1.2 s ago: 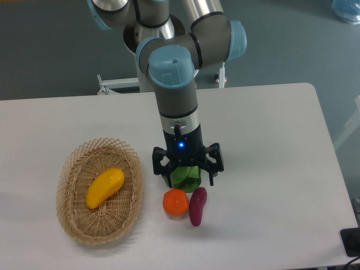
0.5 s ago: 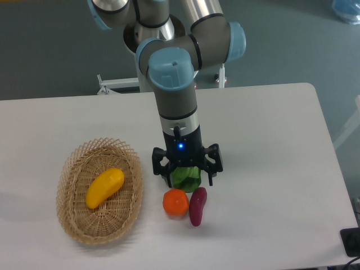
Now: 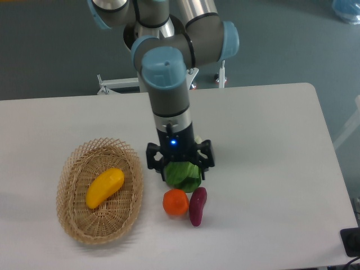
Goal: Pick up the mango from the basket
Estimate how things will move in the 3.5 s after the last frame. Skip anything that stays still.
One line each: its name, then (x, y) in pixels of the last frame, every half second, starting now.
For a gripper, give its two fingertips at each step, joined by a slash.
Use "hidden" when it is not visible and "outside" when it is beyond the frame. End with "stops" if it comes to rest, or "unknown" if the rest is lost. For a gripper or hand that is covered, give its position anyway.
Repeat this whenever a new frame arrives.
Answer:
yellow mango: (105, 187) (105, 187) (105, 187) (105, 187) (105, 187) (104, 190) (157, 181) (209, 172)
gripper: (205, 179)/(168, 180) (140, 171)/(110, 164) (118, 181)/(92, 169) (118, 186)/(95, 172) (119, 187)/(96, 173) (115, 187)/(101, 178) (124, 187)/(109, 179) (217, 172)/(198, 167)

